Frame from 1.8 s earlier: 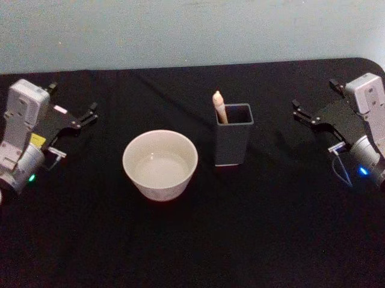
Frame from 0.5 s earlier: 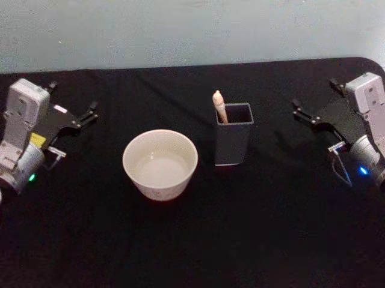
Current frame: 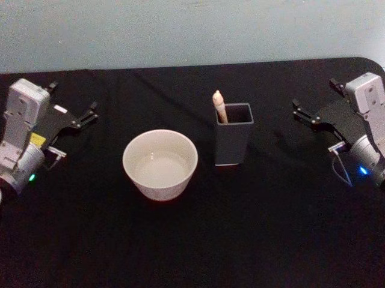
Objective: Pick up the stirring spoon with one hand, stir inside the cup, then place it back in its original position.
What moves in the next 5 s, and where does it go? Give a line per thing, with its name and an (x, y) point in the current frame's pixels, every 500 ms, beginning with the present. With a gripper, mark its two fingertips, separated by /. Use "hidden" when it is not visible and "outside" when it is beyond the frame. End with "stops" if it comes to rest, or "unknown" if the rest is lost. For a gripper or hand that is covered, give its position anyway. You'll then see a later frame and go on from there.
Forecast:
robot's right gripper: (296, 101)/(331, 81) (296, 101)/(331, 81) (290, 97)/(324, 77) (264, 92)/(296, 69) (238, 104)/(267, 81) (218, 109)/(249, 88) (203, 111)/(233, 89) (200, 112)/(229, 91) (201, 111)/(228, 91) (207, 106)/(222, 95) (212, 103)/(219, 98)

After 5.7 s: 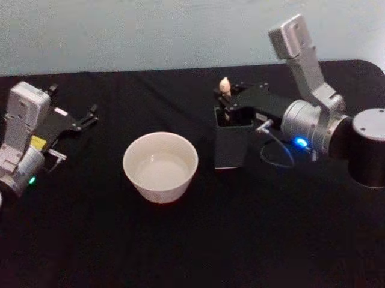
metal spoon with cream handle: (227, 113) (234, 84) (224, 80) (203, 94) (182, 107) (172, 120) (167, 125) (164, 128) (166, 134) (169, 139) (168, 146)
robot's right gripper: (218, 86)/(225, 81) (228, 50)/(236, 46) (229, 20)/(237, 16) (196, 41)/(203, 36) (173, 78)/(179, 71) (162, 98)/(168, 91) (159, 101)/(166, 95) (154, 106)/(161, 100) (158, 107)/(164, 101) (166, 111)/(172, 105) (159, 123)/(165, 116)

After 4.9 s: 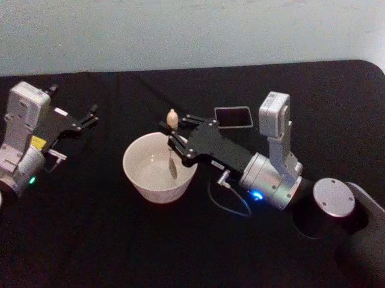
metal spoon with cream handle: (172, 144) (156, 150) (152, 139) (161, 130) (171, 134) (173, 142) (161, 149) (154, 141) (163, 135) (171, 142) (172, 149)
robot's right gripper: (162, 120)/(168, 113) (143, 128)/(149, 121) (139, 112)/(146, 106) (152, 105)/(158, 99) (162, 108)/(169, 102) (163, 121)/(169, 114) (149, 128)/(155, 121) (141, 118)/(147, 111) (154, 110)/(160, 104) (165, 117)/(171, 111) (163, 126)/(169, 120)

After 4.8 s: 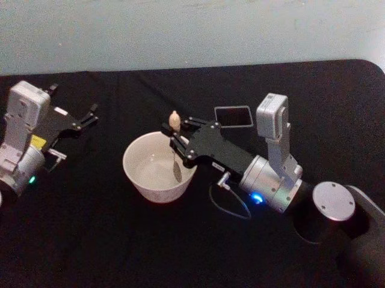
metal spoon with cream handle: (176, 146) (167, 153) (165, 146) (163, 139) (167, 135) (175, 119) (192, 97) (211, 94) (230, 91) (240, 92) (236, 99)
robot's right gripper: (165, 122)/(172, 116) (155, 129)/(161, 122) (140, 120)/(147, 114) (146, 111)/(153, 105) (158, 113)/(164, 107) (165, 96)/(172, 90) (192, 55)/(200, 48) (233, 42)/(241, 36) (242, 56)/(250, 51) (236, 59)/(245, 54) (232, 70)/(240, 65)

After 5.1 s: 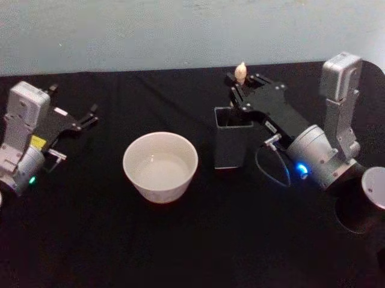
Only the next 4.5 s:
metal spoon with cream handle: (235, 101) (232, 114) (232, 116) (227, 121) stops
robot's right gripper: (231, 72)/(239, 68) (228, 87)/(236, 83) (228, 89)/(236, 85) (222, 91)/(241, 81) (214, 95)/(249, 78) (218, 86)/(253, 69) (263, 65)/(302, 53) (263, 112)/(297, 97) stops

